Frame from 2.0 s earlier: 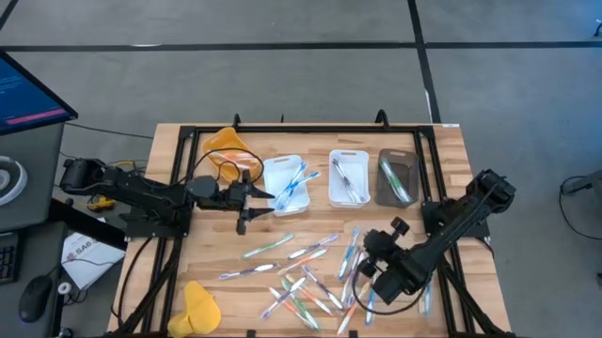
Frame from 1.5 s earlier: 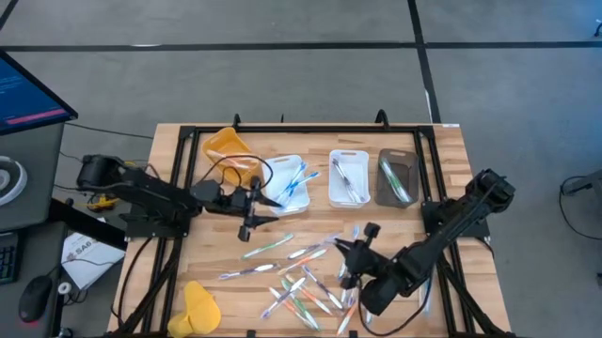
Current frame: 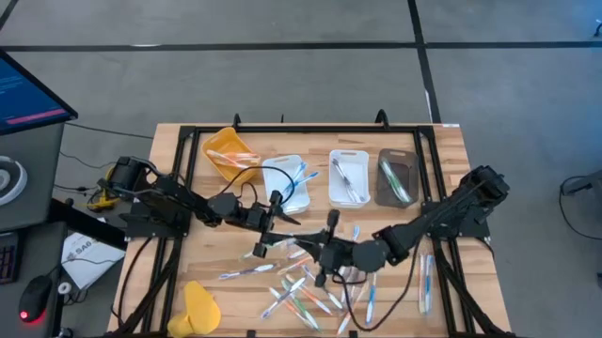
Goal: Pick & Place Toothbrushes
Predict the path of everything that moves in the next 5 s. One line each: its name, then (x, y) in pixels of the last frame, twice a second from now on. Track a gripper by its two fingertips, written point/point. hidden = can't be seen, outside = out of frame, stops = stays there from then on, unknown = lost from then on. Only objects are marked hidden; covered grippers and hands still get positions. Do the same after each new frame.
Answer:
orange toothbrush: (288, 242) (289, 236) (288, 234) (287, 235) (287, 239) (290, 235) (291, 229) (280, 220) (256, 179) (244, 160) (243, 164)
robot's left gripper: (301, 226)/(298, 238) (303, 227)/(299, 239) (302, 231)/(299, 241) (301, 236)/(301, 237) (301, 241)/(301, 241) (303, 238)/(302, 239) (304, 229)/(304, 230) (285, 214)/(285, 215) (250, 164)/(250, 165) (238, 148)/(238, 148) (243, 158)/(243, 159)
robot's right gripper: (293, 241)/(293, 240) (289, 229)/(290, 229) (289, 231)/(289, 230) (289, 233)/(289, 231) (311, 245)/(318, 230) (363, 294)/(371, 279) (363, 283)/(371, 269) (365, 277)/(371, 261) (357, 259)/(365, 243) stops

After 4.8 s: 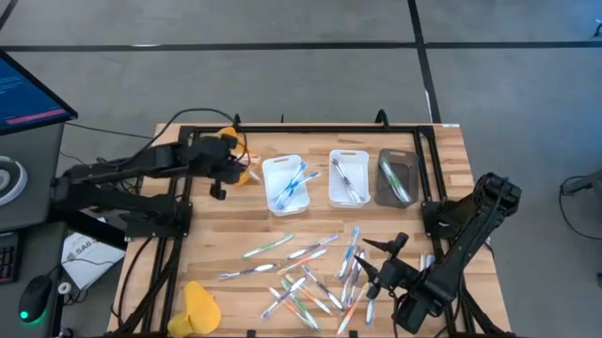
orange toothbrush: (246, 168) (237, 157) (235, 159) stops
robot's left gripper: (245, 166)/(245, 167) (239, 154)/(239, 155) (229, 154)/(229, 155) (230, 159)/(230, 162) (227, 155)/(227, 161) (225, 150)/(225, 162) (227, 153)/(227, 163) (227, 144)/(229, 156) (254, 187)/(251, 199) (269, 222)/(263, 234) (275, 227)/(267, 240)
robot's right gripper: (354, 255)/(362, 240) (354, 256)/(362, 240) (354, 256)/(362, 241) (354, 258)/(362, 242) (354, 258)/(362, 243) (354, 258)/(362, 243) (354, 260)/(362, 245) (355, 260)/(362, 244) (351, 269)/(357, 253) (360, 288)/(365, 275) (393, 275)/(397, 264)

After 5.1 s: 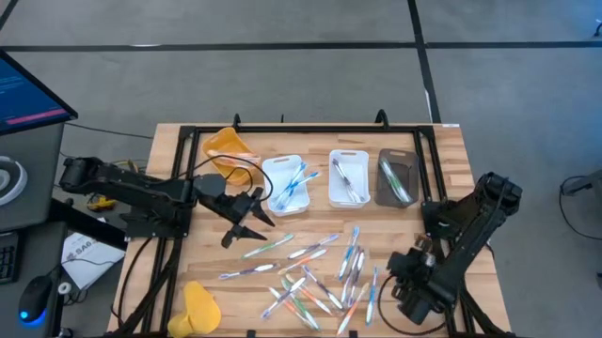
robot's right gripper: (399, 266)/(404, 256) (390, 267)/(395, 256) (389, 269)/(394, 258) (380, 278)/(386, 267) (370, 288)/(375, 276) (362, 292)/(367, 280) (365, 294)/(369, 283) (369, 299)/(372, 291) (376, 297)/(381, 289) (378, 290)/(384, 287) (374, 285)/(384, 281)

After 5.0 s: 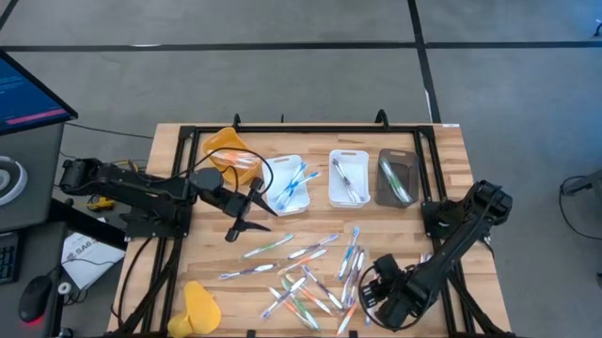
blue toothbrush: (372, 295) (372, 295) (372, 295) (372, 295) (372, 295) (373, 295) (378, 298) (384, 300) hidden hidden (350, 258)
robot's left gripper: (278, 217)/(272, 230) (278, 216)/(272, 229) (278, 216)/(272, 229) (278, 216)/(272, 229) (278, 216)/(272, 229) (278, 216)/(272, 229) (278, 216)/(272, 229) (278, 216)/(272, 229) (278, 216)/(272, 229) (284, 220)/(278, 233) (301, 227)/(295, 239)
robot's right gripper: (374, 285)/(384, 281) (369, 278)/(382, 275) (375, 277)/(386, 275) (377, 270)/(388, 269) (383, 272)/(394, 271) (381, 274)/(392, 274) (382, 276)/(391, 275) (387, 274)/(389, 274) (398, 267)/(399, 267) (368, 260)/(368, 260) (343, 254)/(343, 254)

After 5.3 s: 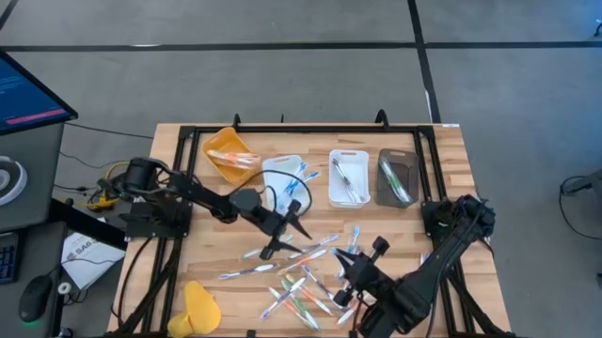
blue toothbrush: (340, 255) (311, 253) (296, 256) (290, 252) (288, 249) (288, 246) (286, 225) (283, 205) (275, 172) (280, 167) (287, 173)
robot's left gripper: (312, 241)/(304, 253) (317, 248)/(309, 261) (319, 247)/(310, 260) (321, 245)/(308, 265) (320, 248)/(313, 260) (319, 250)/(318, 250) (320, 245)/(320, 246) (309, 228)/(309, 228) (282, 158)/(282, 159) (287, 159)/(287, 160) (288, 176)/(288, 177)
robot's right gripper: (335, 250)/(335, 250) (311, 248)/(311, 248) (295, 251)/(295, 251) (290, 247)/(290, 246) (287, 244)/(287, 243) (287, 252)/(290, 246) (297, 291)/(302, 269) (321, 336)/(322, 312) (355, 298)/(365, 275) (369, 261)/(379, 239) (368, 257)/(379, 237)

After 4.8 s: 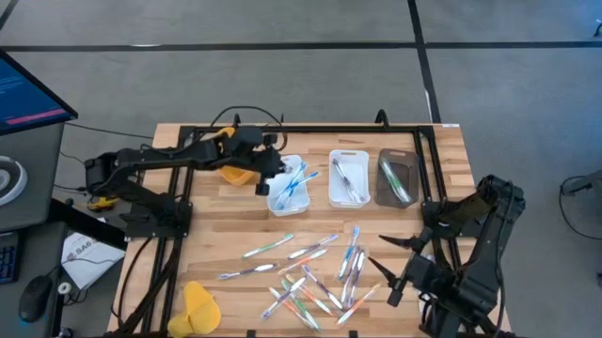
robot's left gripper: (291, 171)/(291, 172) (290, 182)/(290, 182) (290, 185)/(291, 185) (290, 183)/(290, 183) (286, 183)/(287, 184) (286, 184)/(287, 185) (285, 182)/(287, 186) (281, 174)/(283, 181) (261, 195)/(259, 204) (261, 195)/(259, 203) (260, 201)/(258, 210)
robot's right gripper: (368, 257)/(379, 237) (368, 258)/(378, 238) (368, 258)/(378, 238) (366, 255)/(377, 235) (362, 248)/(372, 230) (360, 245)/(371, 226) (360, 245)/(371, 226) (370, 252)/(379, 232) (375, 237)/(384, 218) (380, 231)/(388, 215) (367, 233)/(375, 217)

